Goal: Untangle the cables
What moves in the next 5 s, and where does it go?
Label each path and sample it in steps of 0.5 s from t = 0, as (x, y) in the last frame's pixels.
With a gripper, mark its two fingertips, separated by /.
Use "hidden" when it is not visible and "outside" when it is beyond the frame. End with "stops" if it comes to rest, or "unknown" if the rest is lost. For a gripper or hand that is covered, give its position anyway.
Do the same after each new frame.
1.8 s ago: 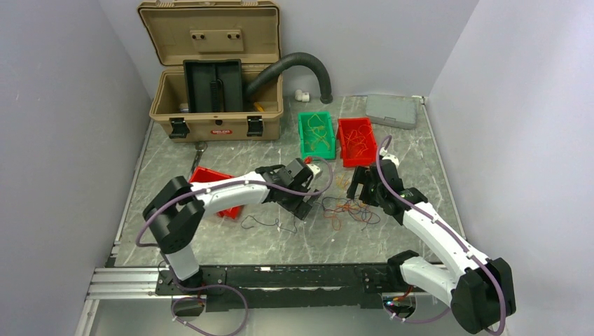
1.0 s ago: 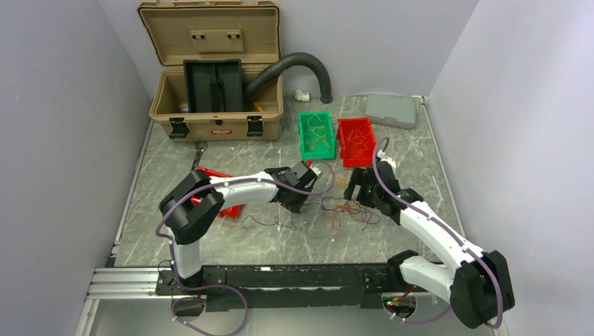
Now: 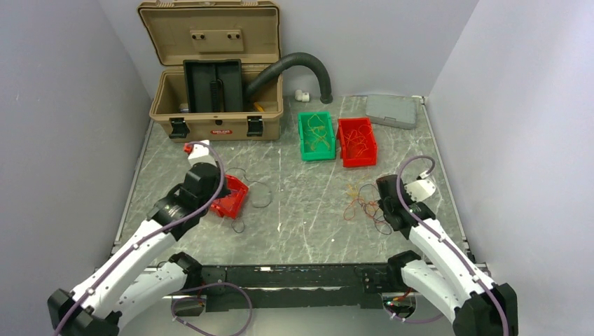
thin dark purple cable: (247, 195) (245, 203) (244, 195) (233, 183) (220, 188) (219, 192) (217, 187) (217, 188) (219, 197) stops
robot's left gripper: (226, 178)/(226, 178) (235, 184)/(235, 184) (233, 163)/(233, 163) (228, 142)/(228, 142) (198, 151)/(198, 151) (193, 161)/(193, 161) (195, 146)/(195, 146) (190, 145)/(190, 145) (196, 184)/(196, 184) (198, 192)/(199, 191) (189, 179)/(215, 167)
robot's right gripper: (390, 201)/(390, 201) (360, 189)/(383, 201) (330, 188)/(352, 189) (326, 183)/(347, 181) (326, 179)/(347, 178) (328, 176)/(349, 174) (328, 177)/(350, 175) (329, 178)/(351, 176) (329, 178)/(351, 176) (332, 180)/(354, 178) (351, 185)/(377, 191)

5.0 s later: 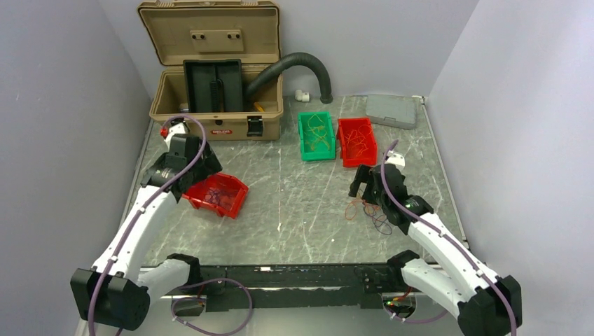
thin dark purple cable: (378, 217) (378, 217) (376, 215) (346, 217) (310, 224) (310, 224) (311, 224) (313, 224) (315, 224) stops
thin yellow cable: (355, 195) (355, 195) (355, 195) (323, 197) (289, 204) (295, 206) (306, 206) (310, 203) (316, 198) (315, 198) (320, 200)
thin orange cable: (363, 209) (363, 209) (363, 209) (334, 213) (303, 226) (303, 226) (304, 225) (306, 222) (309, 219) stops
robot's left gripper: (189, 178)/(215, 166) (223, 173)/(249, 174) (247, 180)/(269, 187) (249, 179)/(271, 187) (255, 184)/(277, 192) (269, 201)/(287, 209) (279, 204)/(296, 211) (287, 195)/(302, 206) (291, 194)/(304, 208) (292, 195)/(305, 211) (292, 200)/(307, 214)
robot's right gripper: (352, 185)/(378, 192) (373, 185)/(398, 198) (371, 203)/(378, 206) (334, 207)/(334, 207) (297, 206)/(316, 204) (304, 209)/(319, 206) (313, 227)/(321, 225) (319, 218)/(319, 218) (319, 202)/(320, 202) (318, 198)/(322, 197) (324, 201)/(342, 200)

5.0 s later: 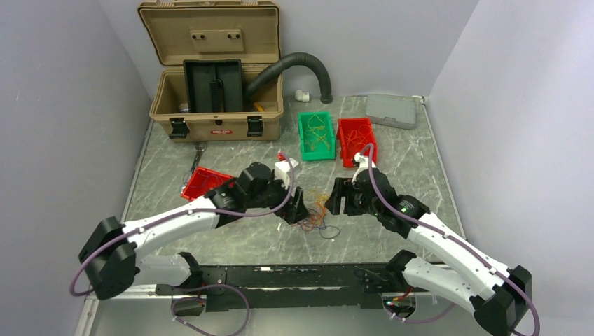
thin dark purple cable: (319, 225) (316, 225) (317, 225) (316, 225) (314, 224) (302, 220) (284, 214) stops
thin yellow cable: (320, 200) (322, 202) (321, 202) (320, 199) (317, 196) (333, 179) (357, 155) (337, 134) (325, 124) (321, 127) (317, 138)
thin orange cable: (313, 219) (312, 221) (311, 220) (309, 218) (305, 217) (293, 215) (277, 211) stops
robot's left gripper: (294, 200)/(310, 214) (315, 209)/(325, 215) (309, 212)/(309, 212) (302, 220)/(302, 220) (297, 216)/(297, 216) (250, 203)/(250, 203) (256, 204)/(256, 204) (268, 202)/(268, 202) stops
robot's right gripper: (326, 204)/(345, 203) (336, 213)/(357, 216) (333, 204)/(350, 205) (319, 195)/(332, 195) (323, 196)/(324, 196) (381, 165)/(382, 166) (383, 147)/(383, 148) (360, 109)/(360, 110) (347, 85)/(348, 85) (339, 88)/(339, 89) (319, 132)/(319, 132)

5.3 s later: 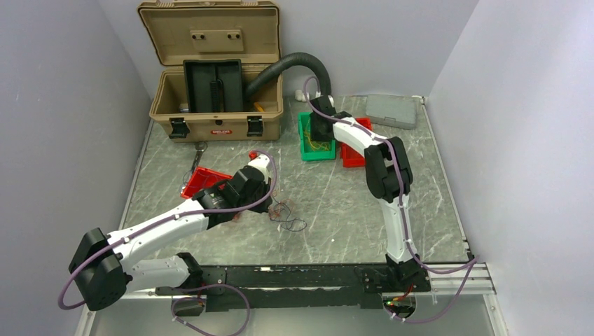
thin dark purple cable: (286, 216) (289, 214) (290, 214) (289, 213) (293, 217) (295, 220) (296, 223) (297, 226) (296, 224) (293, 212) (292, 199)
thin orange cable: (278, 208) (281, 204) (281, 201) (281, 200) (285, 202) (288, 204) (292, 207) (295, 211) (299, 205) (301, 180) (305, 157)
robot's left gripper: (271, 200)/(271, 200) (276, 190)/(276, 190) (279, 188)/(279, 188) (280, 188)/(280, 188) (283, 191)/(283, 191) (292, 189)/(292, 189) (291, 191)/(291, 191) (292, 193)/(292, 193) (288, 190)/(295, 195) (263, 183)/(282, 196) (279, 199)/(296, 210)
robot's right gripper: (314, 139)/(320, 139) (316, 123)/(338, 123) (305, 193)/(325, 183) (288, 216)/(306, 203) (281, 209)/(297, 192) (281, 202)/(296, 179) (293, 200)/(311, 177) (286, 205)/(300, 179) (287, 193)/(288, 193) (298, 168)/(298, 168) (303, 140)/(304, 140)

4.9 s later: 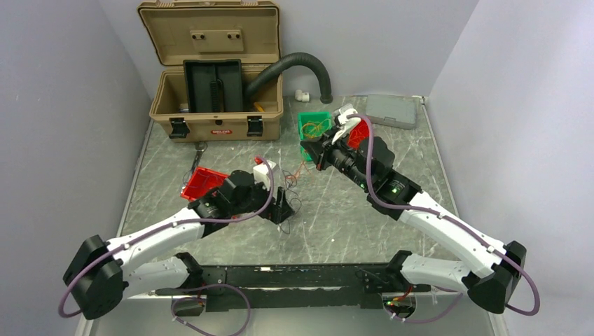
thin dark purple cable: (291, 200) (301, 189) (312, 187) (336, 187) (347, 183) (318, 177) (302, 180) (285, 183) (285, 187) (294, 190) (293, 190)
thin orange cable: (303, 158) (317, 152) (334, 144) (352, 136) (363, 128) (360, 120) (378, 117) (396, 114) (407, 112) (386, 111) (363, 112)
robot's left gripper: (276, 200)/(294, 211) (288, 202)/(302, 208) (302, 195)/(302, 195) (290, 202)/(299, 206) (312, 194)/(329, 210) (305, 180)/(326, 193) (300, 173)/(300, 173) (270, 180)/(270, 180) (255, 191)/(255, 191) (270, 182)/(270, 182) (262, 178)/(262, 178)
robot's right gripper: (302, 141)/(302, 140) (312, 132)/(312, 132) (326, 127)/(326, 127) (375, 103)/(375, 103) (367, 100)/(367, 100) (353, 89)/(353, 89) (362, 89)/(363, 89) (398, 79)/(399, 79) (439, 83)/(440, 84) (370, 99)/(370, 100) (369, 91)/(370, 91)

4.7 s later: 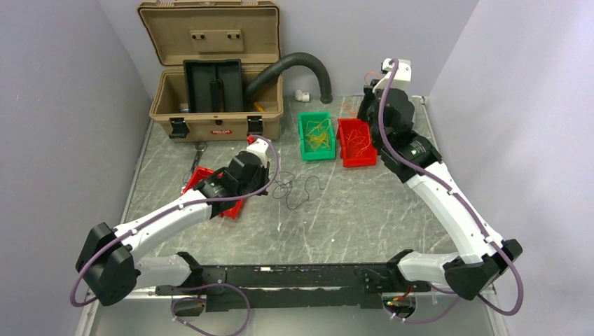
thin dark purple cable: (296, 190) (291, 189) (292, 190) (298, 194) (306, 196) (316, 197) (315, 197) (312, 196) (308, 197) (307, 197) (300, 196)
thin orange cable: (365, 111) (362, 113) (359, 119) (357, 130) (357, 138) stops
robot's left gripper: (268, 180)/(268, 180) (261, 175)/(261, 175) (268, 181)/(268, 181) (279, 185)/(279, 185) (294, 185)/(294, 185) (298, 185)/(298, 185) (295, 184)/(295, 184) (289, 184)/(289, 184) (287, 186)/(287, 186) stops
robot's right gripper: (367, 94)/(368, 94) (372, 90)/(373, 90) (367, 92)/(368, 92) (363, 96)/(364, 96) (359, 111)/(359, 111) (352, 141)/(353, 141) (347, 128)/(367, 131) (342, 159)/(367, 162) (334, 186)/(349, 186) (330, 193)/(345, 194) (321, 197)/(321, 197)

